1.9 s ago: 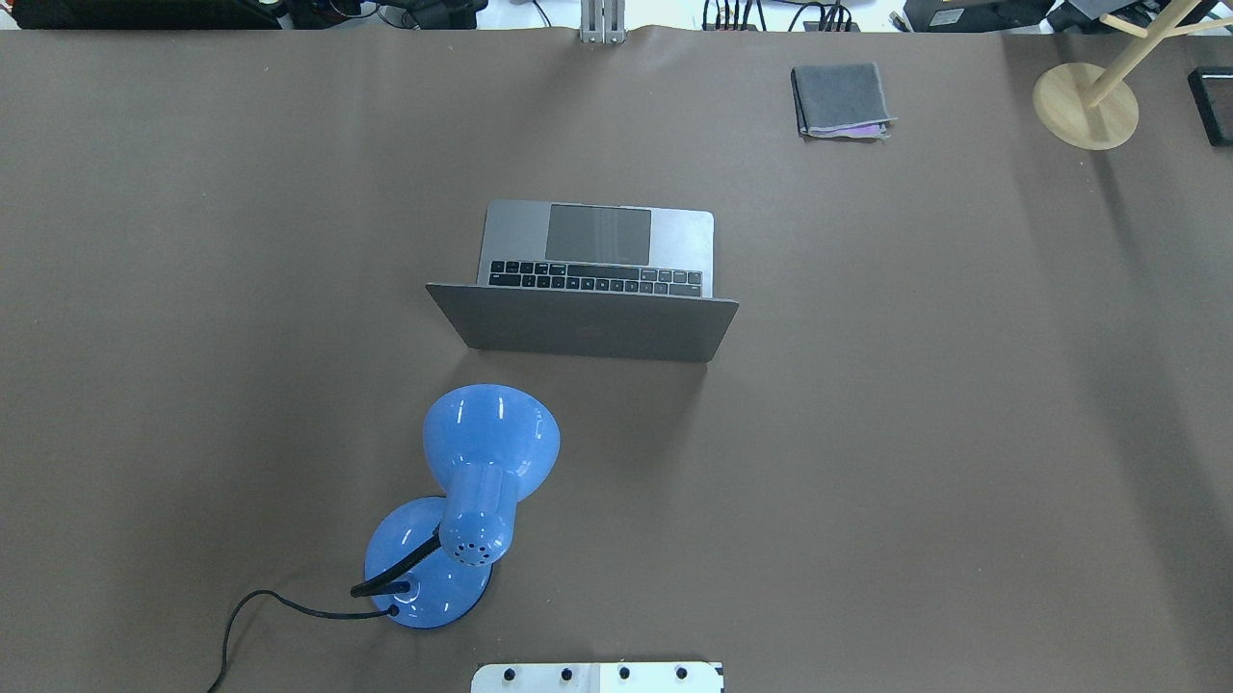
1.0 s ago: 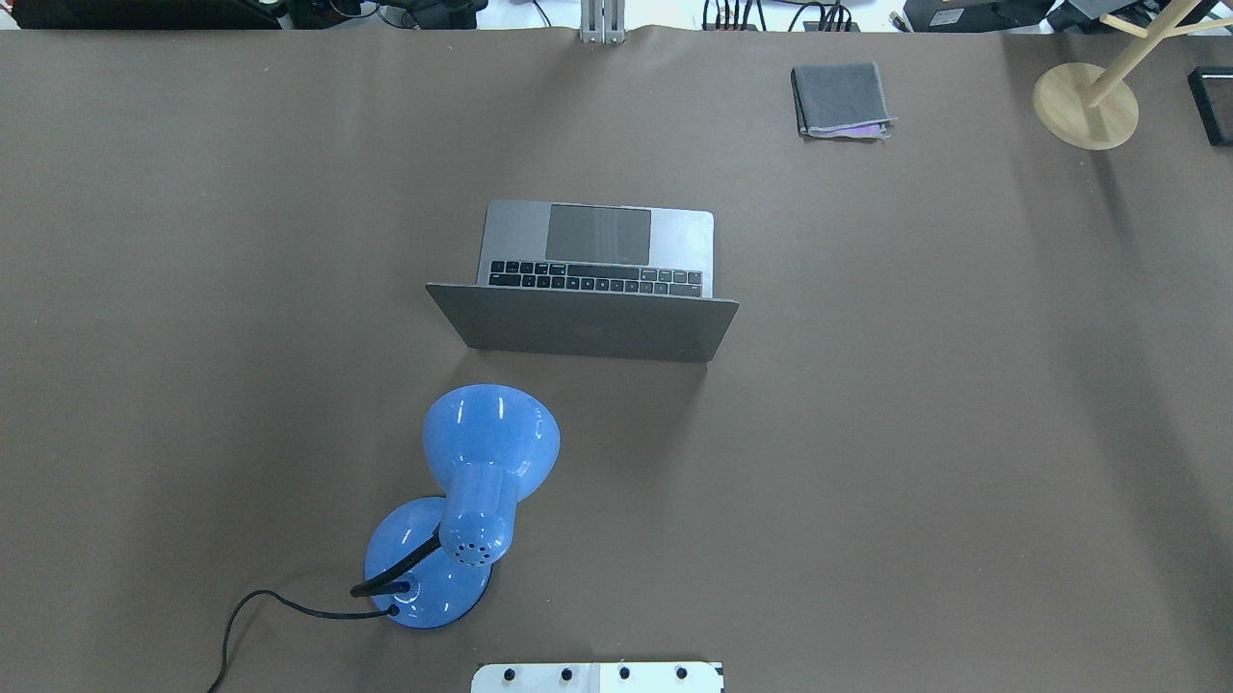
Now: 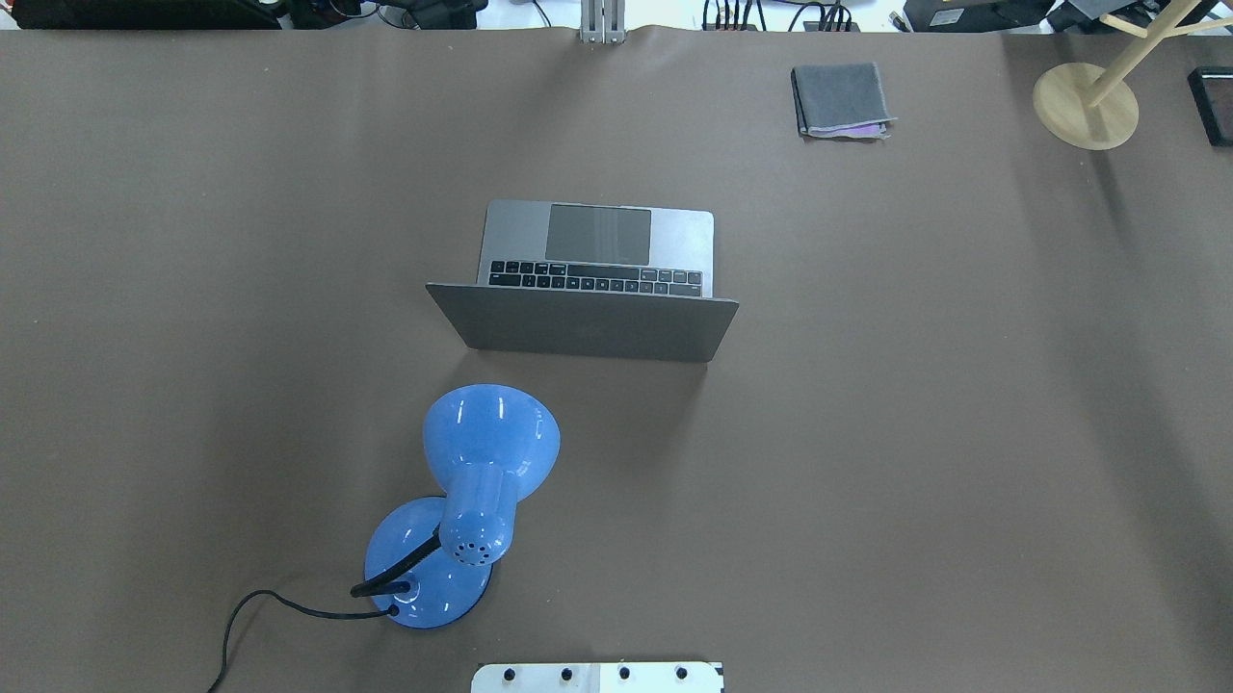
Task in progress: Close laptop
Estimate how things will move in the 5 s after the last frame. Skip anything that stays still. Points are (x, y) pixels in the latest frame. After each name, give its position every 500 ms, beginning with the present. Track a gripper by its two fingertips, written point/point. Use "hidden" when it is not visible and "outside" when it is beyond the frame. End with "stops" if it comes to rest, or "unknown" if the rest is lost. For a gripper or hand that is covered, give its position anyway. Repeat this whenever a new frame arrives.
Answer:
robot's left gripper: outside outside (6, 143)/(47, 164) (172, 231)/(176, 232) (274, 294)/(274, 294) (366, 346)/(366, 346) (439, 361)/(439, 361) (458, 361)/(458, 361) (460, 360)/(460, 360) (462, 344)/(462, 344) (466, 296)/(466, 296)
robot's right gripper: outside outside outside (1225, 317)/(1225, 317) (1064, 334)/(1064, 334) (908, 371)/(908, 371) (777, 382)/(777, 382) (704, 366)/(704, 366) (708, 340)/(708, 340) (713, 329)/(713, 329) (718, 304)/(718, 304)

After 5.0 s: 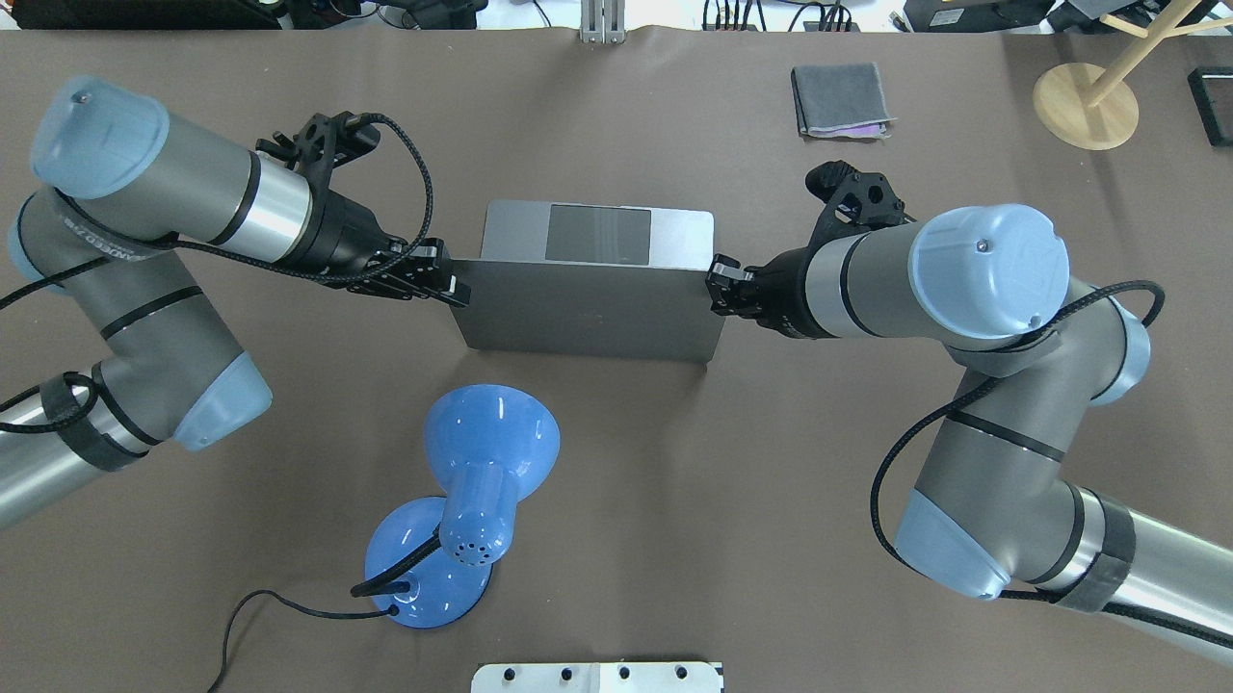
robot's left gripper: (466, 301)/(466, 301) (474, 259)/(474, 259) (482, 232)/(482, 232) (480, 211)/(480, 211) (481, 216)/(481, 216) (483, 209)/(483, 209) (394, 169)/(399, 169) (146, 149)/(198, 163) outside outside outside
robot's right gripper: (717, 306)/(717, 306) (725, 276)/(725, 276) (720, 248)/(720, 248) (712, 240)/(712, 240) (699, 238)/(699, 238) (717, 219)/(717, 219) (863, 187)/(863, 187) (1084, 210)/(1117, 211) outside outside outside

